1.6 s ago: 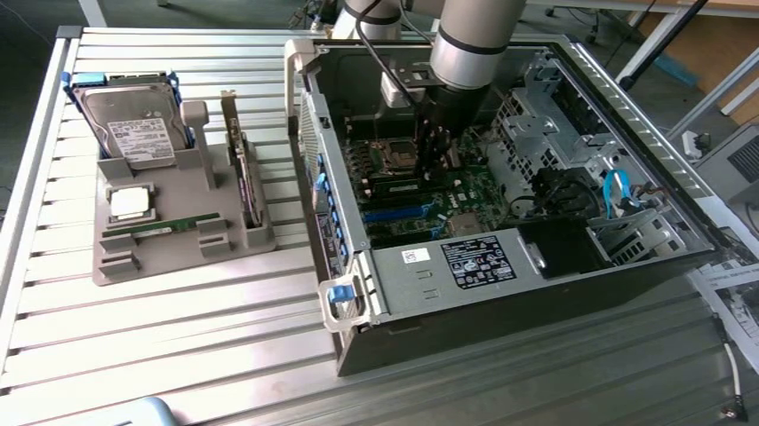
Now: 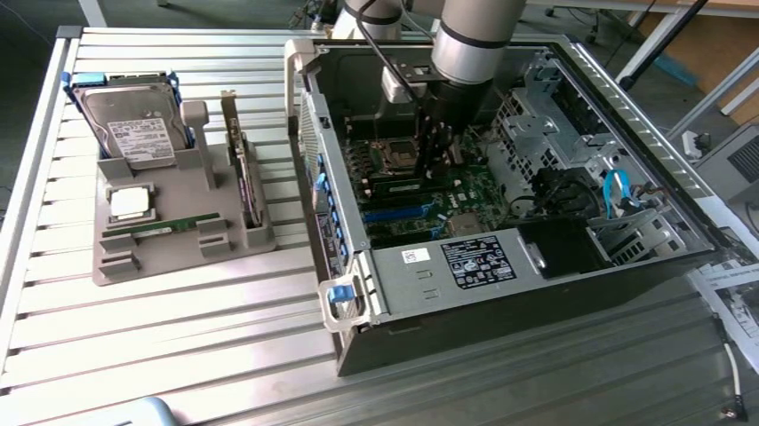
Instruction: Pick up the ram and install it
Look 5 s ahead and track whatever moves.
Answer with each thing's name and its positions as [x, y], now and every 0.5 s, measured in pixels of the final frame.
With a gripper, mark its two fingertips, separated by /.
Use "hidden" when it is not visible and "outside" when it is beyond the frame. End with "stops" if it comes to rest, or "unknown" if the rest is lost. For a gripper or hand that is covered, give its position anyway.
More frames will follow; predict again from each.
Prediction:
gripper: [416, 230]/[418, 243] [417, 229]/[418, 242] [417, 228]/[419, 240] [417, 227]/[419, 239] [417, 226]/[418, 236] [417, 229]/[418, 229] stops

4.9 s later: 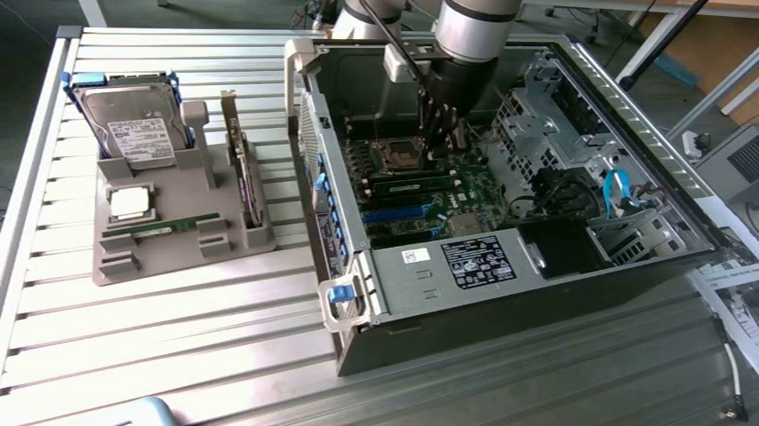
gripper: [419, 223]/[419, 224] [420, 222]/[420, 222] [420, 220]/[420, 220] [421, 219]/[421, 219] [421, 217]/[421, 218] [421, 216]/[421, 217] [422, 216]/[422, 216] [426, 216]/[426, 216] [437, 216]/[437, 216] [443, 216]/[443, 216] [450, 216]/[450, 217]

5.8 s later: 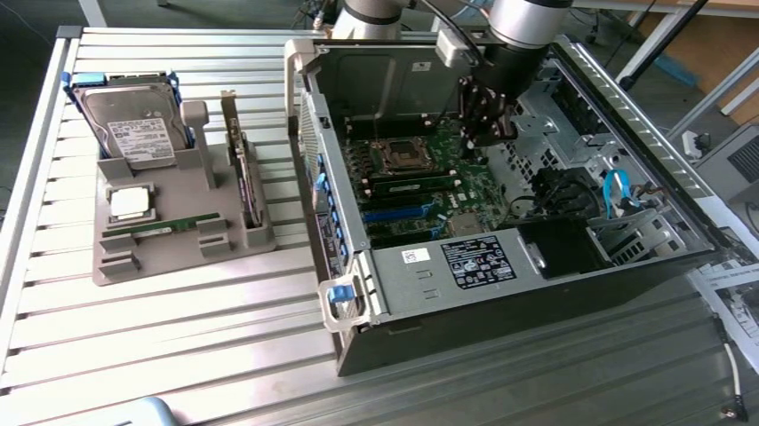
gripper: [459, 217]/[459, 217] [466, 217]/[466, 217] [471, 217]/[471, 217] [476, 217]/[476, 217] [480, 217]/[480, 217] [481, 217]/[481, 217] [480, 218]/[480, 218] stops

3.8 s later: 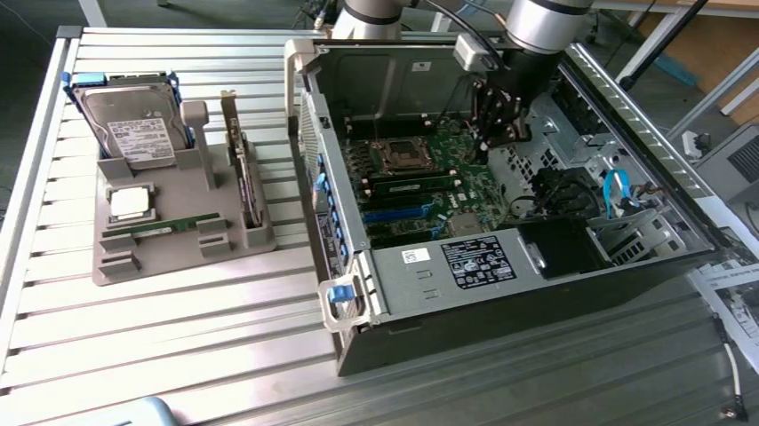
gripper: [478, 219]/[478, 220] [477, 221]/[477, 221] [476, 222]/[476, 222] [475, 223]/[475, 223] [475, 224]/[475, 224] [474, 225]/[474, 225] [473, 226]/[474, 226] [473, 226]/[473, 227] [472, 227]/[472, 227] [471, 228]/[471, 228] [462, 229]/[462, 229]

